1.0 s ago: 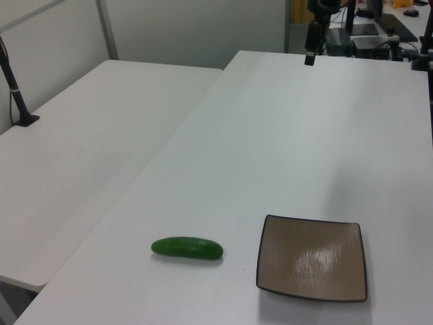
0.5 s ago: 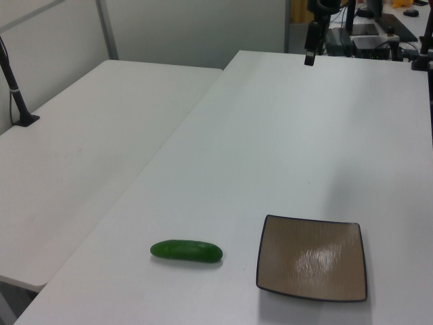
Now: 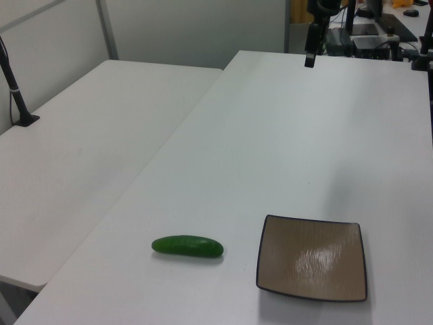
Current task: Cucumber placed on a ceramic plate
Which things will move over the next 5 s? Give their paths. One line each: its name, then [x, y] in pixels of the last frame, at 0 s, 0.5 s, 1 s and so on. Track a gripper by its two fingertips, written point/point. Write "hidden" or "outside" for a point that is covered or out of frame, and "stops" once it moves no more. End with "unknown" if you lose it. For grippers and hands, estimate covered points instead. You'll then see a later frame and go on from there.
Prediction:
green cucumber: [187, 246] [187, 248] [187, 248] [187, 248] [187, 248] [187, 248] [187, 248] [187, 248] [187, 247] [187, 242] [187, 216]
gripper: [317, 56]/[310, 68] [309, 85]/[305, 98] [277, 101]/[271, 114] [231, 123]/[220, 136] [205, 160]/[194, 176] [201, 199]/[193, 221] [200, 227]/[195, 252] [202, 232]/[196, 257] [200, 239]/[196, 256] [199, 241]/[196, 254] [191, 214]/[186, 226]

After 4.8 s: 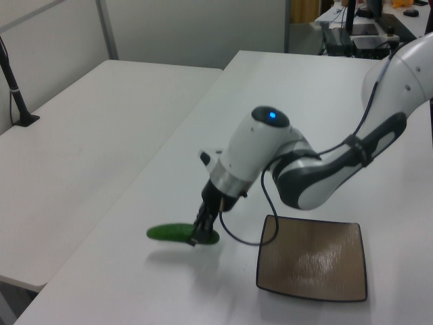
green cucumber: [183, 234] [195, 177] [260, 136] [311, 172] [340, 210] [327, 237] [322, 243] [318, 248] stops
gripper: [195, 233]/[192, 246] [205, 178]/[200, 188] [267, 134]/[263, 145] [342, 159]/[342, 171] [351, 208]/[350, 221] [337, 233]/[336, 247] [337, 232]/[334, 256] [336, 177]/[328, 202] [342, 103]/[326, 123] [340, 62]/[322, 76] [336, 56]/[327, 70]

